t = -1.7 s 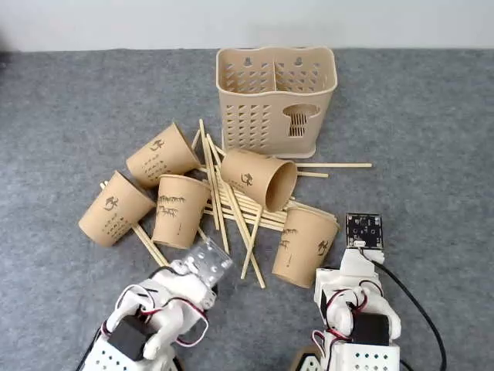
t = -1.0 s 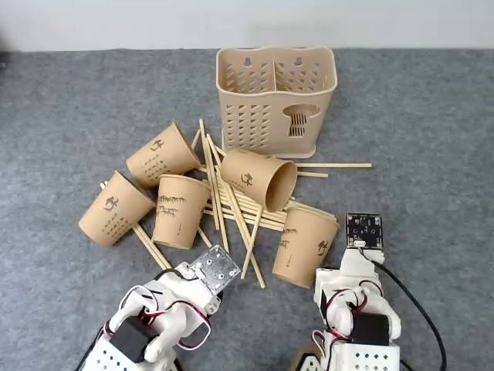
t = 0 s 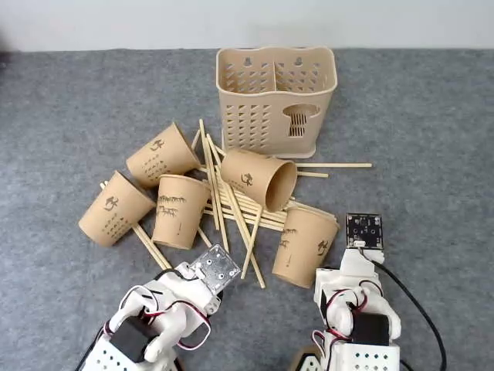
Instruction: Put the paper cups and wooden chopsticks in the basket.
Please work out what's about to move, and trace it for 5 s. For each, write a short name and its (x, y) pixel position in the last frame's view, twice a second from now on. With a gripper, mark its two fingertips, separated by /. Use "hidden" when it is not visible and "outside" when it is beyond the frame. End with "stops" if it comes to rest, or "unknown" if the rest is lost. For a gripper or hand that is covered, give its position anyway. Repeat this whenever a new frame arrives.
left gripper: (197, 284)/(201, 288) (189, 279)/(194, 281) (182, 273)/(187, 275) (157, 262)/(162, 264) (148, 260)/(153, 261) (157, 262)/(162, 263) (154, 260)/(160, 262) (141, 257)/(147, 258) stops
right gripper: (349, 258)/(354, 258) (349, 258)/(354, 258) (349, 258)/(354, 258) (349, 258)/(354, 258) (349, 258)/(355, 258) (355, 249)/(365, 250) (370, 230)/(388, 232) (354, 216)/(377, 210) (312, 212)/(331, 201) (300, 223)/(316, 208) (308, 228)/(316, 220)

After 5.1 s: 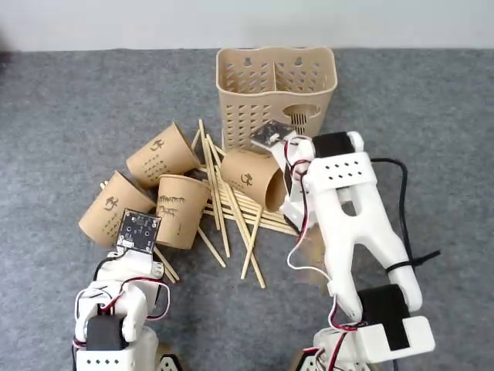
brown paper cup: (322, 245) (347, 230) (376, 231) (389, 237) stops
brown paper cup: (259, 179) (259, 179) (259, 179) (259, 179) (259, 179) (259, 179) (259, 179) (262, 166) (328, 152) (394, 152) (459, 161)
right gripper: (310, 225)/(316, 220) (331, 214)/(337, 210) (358, 219)/(364, 215) (370, 228)/(378, 223) (338, 230)/(355, 221) (294, 218)/(317, 207) (261, 196)/(283, 187) (272, 179)/(279, 175) (335, 162)/(341, 158) (396, 160)/(402, 156) (450, 172)/(456, 169)

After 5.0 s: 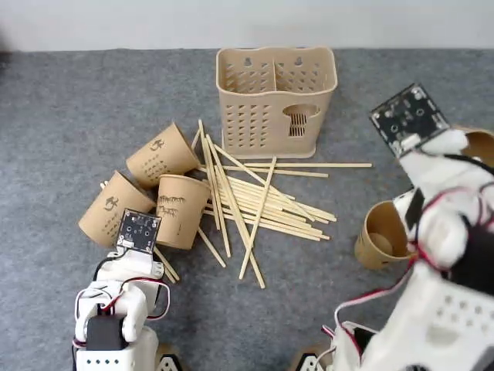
brown paper cup: (391, 234) (391, 234) (391, 234) (391, 234) (391, 234) (391, 234) (390, 234) (389, 233) (388, 233) (392, 221) (398, 207)
brown paper cup: (459, 161) (472, 141) (445, 164) (417, 187) (420, 214) (411, 224) (402, 227) (397, 228) (391, 229) (394, 218) (400, 204)
right gripper: (450, 172)/(456, 169) (463, 157)/(469, 153) (440, 175)/(447, 171) (418, 193)/(424, 189) (417, 217)/(423, 213) (408, 227)/(415, 222) (396, 229)/(403, 224) (382, 227)/(391, 220) (368, 225)/(379, 216) (371, 212)/(380, 205) (378, 197)/(384, 193)

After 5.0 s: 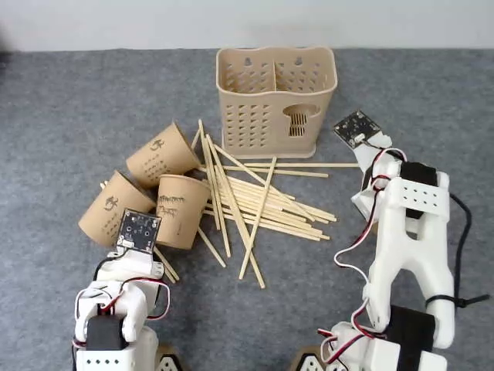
brown paper cup: (398, 207) (392, 182) (384, 174) (380, 186) (384, 189) stops
brown paper cup: (400, 204) (394, 178) (386, 170) (381, 183) (384, 186) stops
brown paper cup with bamboo print: (180, 211) (180, 211) (180, 211) (180, 211) (180, 211) (180, 211) (180, 211) (176, 212) (167, 219) (158, 230) (158, 230)
brown paper cup: (163, 156) (163, 156) (163, 156) (163, 156) (163, 156) (163, 156) (163, 156) (156, 153) (144, 145) (134, 139) (139, 142)
brown paper cup: (116, 209) (116, 209) (116, 209) (116, 209) (116, 209) (116, 209) (116, 209) (112, 208) (107, 207) (103, 208) (102, 208)
wooden chopstick: (174, 185) (174, 185) (174, 185) (174, 185) (174, 185) (174, 185) hidden hidden hidden hidden (163, 183)
left gripper: (141, 257)/(147, 258) (141, 257)/(147, 258) (141, 257)/(147, 258) (141, 257)/(147, 258) (129, 257)/(134, 258) (85, 262)/(90, 261) (72, 267)/(77, 265) stops
right gripper: (378, 197)/(384, 193) (374, 174)/(380, 170) (368, 167)/(373, 163) (358, 178)/(369, 171) (319, 184)/(338, 170) (242, 187)/(261, 170) (187, 189)/(202, 172) (175, 191)/(188, 173) (165, 192)/(176, 173) (172, 186)/(183, 165) (183, 181)/(196, 162)

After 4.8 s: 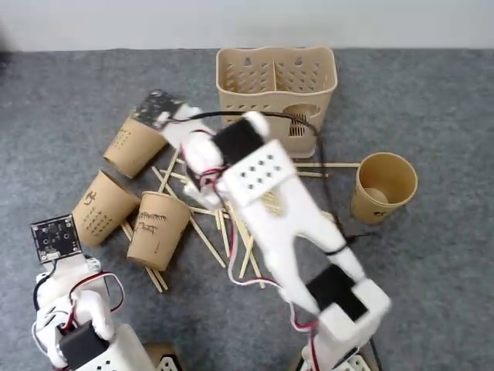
brown paper cup with bamboo print: (158, 230) (158, 230) (158, 230) (159, 231) (164, 235) (167, 238) (167, 238) (166, 239) (164, 240) (179, 233) (236, 196)
left gripper: (73, 266)/(79, 265) (67, 271)/(73, 270) (61, 276)/(67, 276) (57, 280)/(62, 280) (57, 280)/(63, 280) (59, 279)/(64, 279) (63, 277)/(68, 277) stops
right gripper: (188, 176)/(201, 156) (175, 189)/(189, 170) (163, 202)/(176, 184) (154, 211)/(166, 194) (158, 206)/(169, 188) (167, 196)/(178, 177) (173, 202)/(187, 185) (169, 218)/(181, 204) (171, 217)/(179, 209) (186, 207)/(192, 201) (242, 170)/(248, 164)

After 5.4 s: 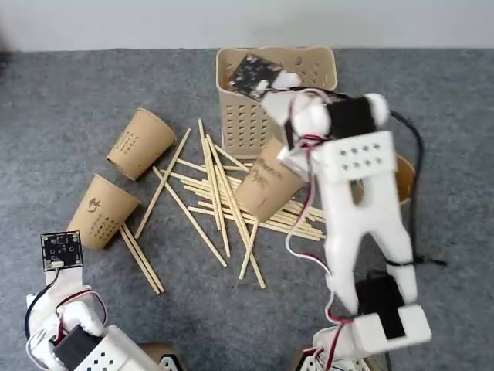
brown paper cup with bamboo print: (274, 177) (357, 157) (410, 150) (412, 151) (411, 154) (401, 166) (391, 178) hidden (387, 183) stops
left gripper: (63, 277)/(69, 277) (63, 277)/(69, 277) (63, 277)/(69, 277) (63, 277)/(69, 277) (63, 277)/(69, 277) (63, 277)/(69, 277) (63, 277)/(69, 277) (63, 277)/(69, 277) (63, 277)/(69, 277) (36, 269)/(63, 267) (20, 238)/(76, 243)
right gripper: (282, 151)/(288, 145) (370, 131)/(377, 124) (425, 128)/(431, 121) (428, 127)/(434, 121) (428, 128)/(436, 120) (417, 136)/(431, 126) (406, 144)/(425, 131) (374, 160)/(394, 145) (352, 165)/(371, 150) (336, 161)/(359, 151) (332, 177)/(360, 171)

